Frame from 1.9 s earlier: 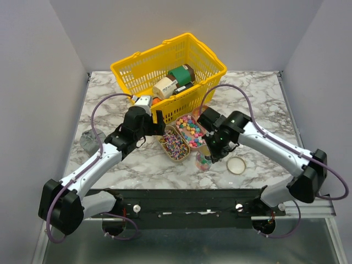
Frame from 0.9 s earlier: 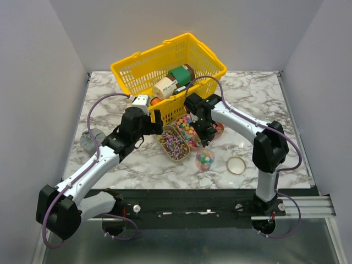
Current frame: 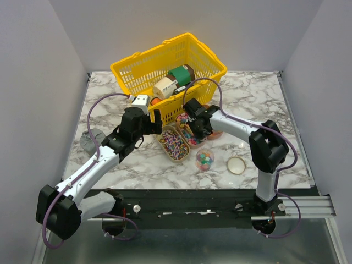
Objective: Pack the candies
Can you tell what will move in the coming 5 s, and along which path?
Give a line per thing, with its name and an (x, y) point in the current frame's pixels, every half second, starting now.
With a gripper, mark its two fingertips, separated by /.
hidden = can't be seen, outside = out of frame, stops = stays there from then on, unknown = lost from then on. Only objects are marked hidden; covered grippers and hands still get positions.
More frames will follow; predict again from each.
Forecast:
metal scoop: (189, 130) (189, 127) (190, 125) (193, 126) (196, 124) (198, 123) (203, 133) (209, 154) (212, 160) (212, 157) (210, 151)
robot's right gripper: (200, 139)/(200, 139) (200, 139)/(200, 139) (201, 139)/(201, 139) (205, 140)/(205, 140) (206, 139)/(207, 139) (206, 136)/(206, 136) (214, 146)/(214, 146) (222, 170)/(222, 170) (227, 176)/(227, 176) (228, 176)/(229, 175) (224, 167)/(224, 167)

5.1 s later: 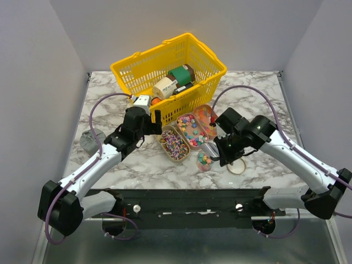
metal scoop: (210, 150) (193, 152) (184, 148) (183, 147) (184, 147) (186, 150) (185, 153) (180, 152) (177, 151) (176, 152) (174, 152)
robot's left gripper: (143, 121)/(161, 123) (142, 121)/(160, 122) (147, 133)/(162, 132) (154, 132)/(162, 131) (155, 145)/(163, 143) (161, 155)/(168, 150) (166, 154)/(170, 152) (168, 153)/(168, 153) (167, 153)/(167, 153) (164, 154)/(164, 154) (161, 155)/(165, 153)
robot's right gripper: (222, 165)/(222, 164) (205, 165)/(205, 165) (196, 158)/(196, 158) (196, 158)/(196, 157) (197, 157)/(198, 157) (198, 159)/(199, 159) (199, 162)/(199, 162) (193, 159)/(193, 158) (187, 158)/(187, 157) (182, 158)/(182, 157) (184, 159)/(185, 159)

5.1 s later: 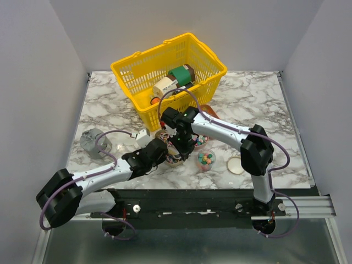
metal scoop: (174, 152) (173, 151) (171, 149) (170, 145) (168, 143) (169, 141) (171, 141) (173, 141) (174, 141) (178, 138) (194, 135)
beige tray of swirl candies: (169, 147) (170, 147) (170, 147) (171, 147) (171, 147) (171, 146) (173, 147) (174, 147) (175, 147) stops
robot's left gripper: (162, 155)/(164, 154) (164, 156)/(165, 155) (165, 155)/(165, 155) (165, 155)/(165, 155) (165, 154)/(165, 154) (166, 153)/(166, 153) (166, 153)/(166, 153) (167, 154)/(167, 154) (167, 153)/(167, 153) (165, 153)/(170, 151) (160, 147)/(172, 142)
robot's right gripper: (185, 159)/(186, 159) (184, 157)/(184, 157) (180, 157)/(180, 157) (177, 156)/(177, 156) (176, 155)/(177, 154) (178, 154)/(178, 154) (180, 154)/(180, 154) (184, 152)/(184, 152) (186, 151)/(187, 151) (193, 149)/(193, 149) (206, 151)/(206, 151)

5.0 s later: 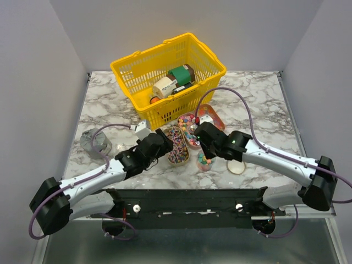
metal scoop: (194, 135) (210, 152) (210, 162) (208, 162) (206, 162) (209, 165) (212, 165) (213, 170) (211, 157) (205, 143) (189, 132)
robot's left gripper: (160, 147)/(172, 142) (151, 144)/(166, 139) (147, 136)/(163, 132) (150, 136)/(165, 135) (150, 134)/(166, 134) (149, 135)/(165, 135) (149, 135)/(165, 135) (149, 135)/(165, 135) (149, 136)/(165, 135) (152, 134)/(169, 134) (161, 129)/(177, 128)
robot's right gripper: (206, 151)/(206, 151) (223, 167)/(223, 167) (225, 177)/(225, 177) (220, 175)/(221, 175) (219, 173)/(220, 173) (221, 179)/(221, 179) (223, 177)/(224, 177) (226, 182)/(226, 182) (222, 169)/(222, 169) (218, 157)/(219, 157) (203, 146)/(203, 146)

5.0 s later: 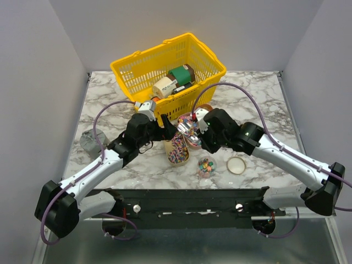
metal scoop: (188, 131) (195, 144) (210, 172) (210, 172) (210, 170) (207, 166) (198, 154) (189, 140) (190, 140) (184, 141) (179, 145)
robot's left gripper: (162, 129)/(177, 128) (161, 128)/(177, 128) (162, 128)/(177, 129) (161, 131)/(176, 132) (159, 131)/(175, 131) (159, 130)/(175, 132) (166, 128)/(181, 131) (165, 130)/(180, 133) (170, 131)/(182, 135) (167, 132)/(181, 136) (152, 131)/(168, 131)
robot's right gripper: (203, 146)/(203, 146) (207, 159)/(208, 159) (221, 187)/(221, 187) (220, 183)/(221, 183) (219, 182)/(219, 182) (219, 175)/(219, 175) (206, 168)/(206, 168) (198, 153)/(199, 153) (200, 149)/(201, 149) (195, 145)/(195, 145) (188, 150)/(188, 150)

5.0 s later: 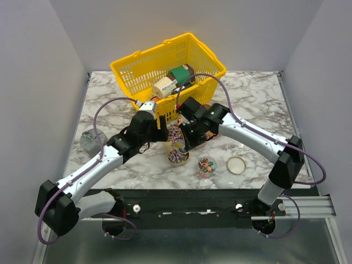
metal scoop: (179, 145) (182, 149) (179, 145) (179, 139) (180, 144) (182, 150) (183, 151) (175, 141) (175, 141) (180, 151) (177, 153)
robot's left gripper: (152, 131)/(168, 131) (155, 139)/(168, 140) (164, 140)/(171, 140) (162, 142)/(170, 142) (157, 146)/(167, 145) (160, 147)/(170, 145) (166, 151)/(169, 151) (166, 151)/(166, 151) (163, 151)/(169, 151) (164, 151)/(168, 151) (166, 152)/(167, 152)
robot's right gripper: (188, 150)/(188, 150) (192, 153)/(192, 153) (188, 151)/(189, 151) (189, 146)/(189, 146) (191, 153)/(192, 152) (193, 156)/(193, 156) (194, 156)/(194, 156) (181, 144)/(181, 144) (188, 147)/(188, 147) (192, 157)/(192, 157) (188, 158)/(188, 158)

